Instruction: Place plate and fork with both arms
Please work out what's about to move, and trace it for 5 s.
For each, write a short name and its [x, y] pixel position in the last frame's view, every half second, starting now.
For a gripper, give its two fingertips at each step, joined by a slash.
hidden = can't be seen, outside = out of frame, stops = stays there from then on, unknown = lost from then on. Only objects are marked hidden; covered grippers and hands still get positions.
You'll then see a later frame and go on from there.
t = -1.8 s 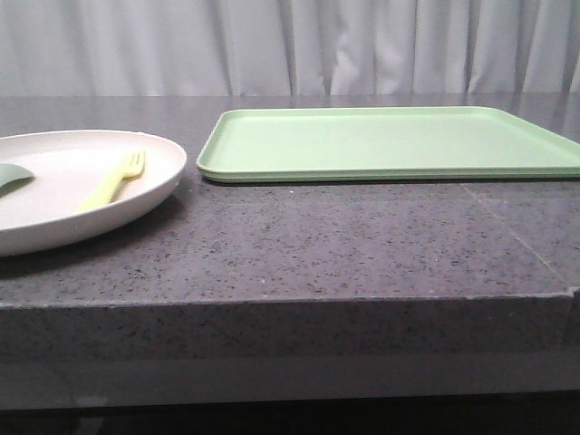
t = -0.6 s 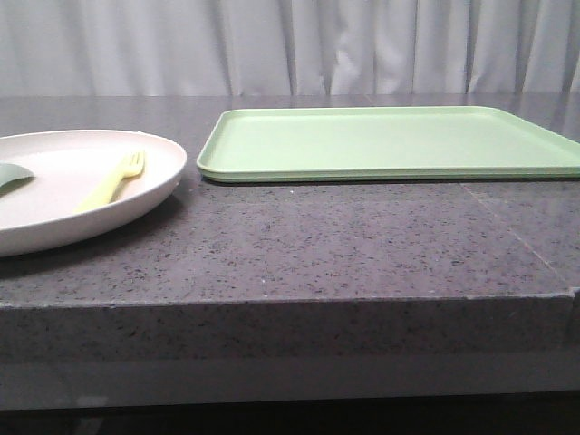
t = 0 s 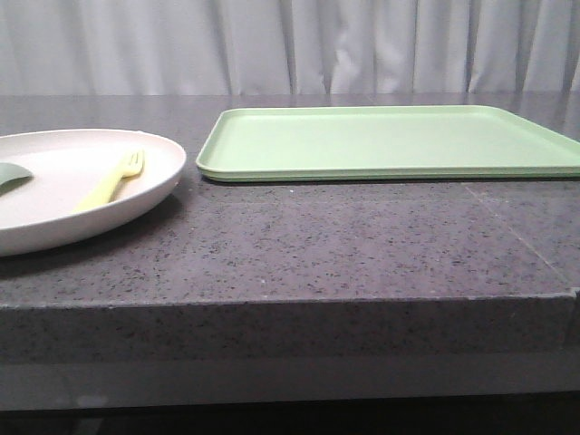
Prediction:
pale pink plate: [63, 191] [63, 191] [63, 191] [63, 191] [63, 191] [63, 191] [63, 191] [63, 191] [60, 179] [55, 163] [115, 143]
yellow fork: [111, 182] [111, 182] [111, 182] [111, 182] [111, 182] [111, 182] [111, 182] [111, 182] [105, 177] [98, 170] [160, 151]
grey-green spoon: [7, 179] [7, 179] [7, 179] [7, 179] [7, 179] [7, 179] [7, 179] [7, 179] [6, 164] [4, 145] [66, 127]

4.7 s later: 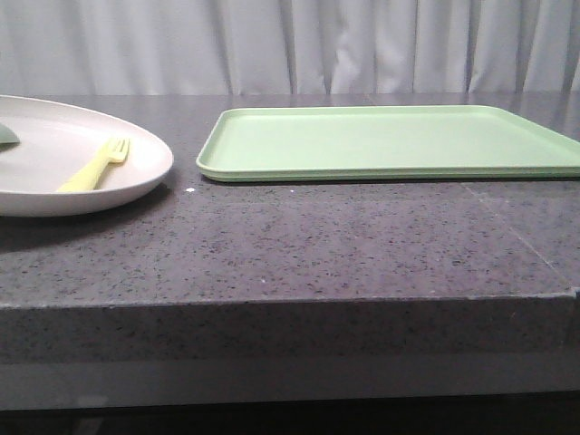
pale pink plate: [53, 157] [160, 133] [268, 110] [355, 95] [362, 110] [369, 125] [372, 130] stops
yellow fork: [94, 167] [207, 140] [319, 114] [409, 96] [410, 111] [411, 126] [413, 130] stops
grey-green spoon: [3, 137] [112, 120] [221, 104] [310, 93] [318, 107] [326, 121] [328, 127] stops
robot's left gripper: outside outside [111, 60]/[113, 59] [260, 96]/[262, 94] [269, 111]/[271, 109] [268, 112]/[273, 109] [258, 116]/[282, 102] outside outside outside outside

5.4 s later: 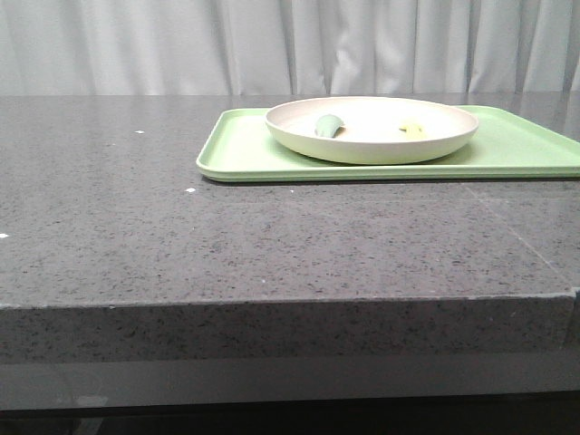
yellow fork: [413, 130] [413, 130] [413, 130] [413, 130] [415, 105] [452, 86] [509, 103] [515, 134] [518, 142] stops
robot's right gripper: outside [439, 44]/[498, 53] [391, 107]/[434, 113] [390, 127]/[427, 131] [404, 130]/[413, 131] [475, 57]/[485, 59] [513, 120]/[523, 120] [522, 132]/[536, 133] [521, 104]/[558, 105] outside outside

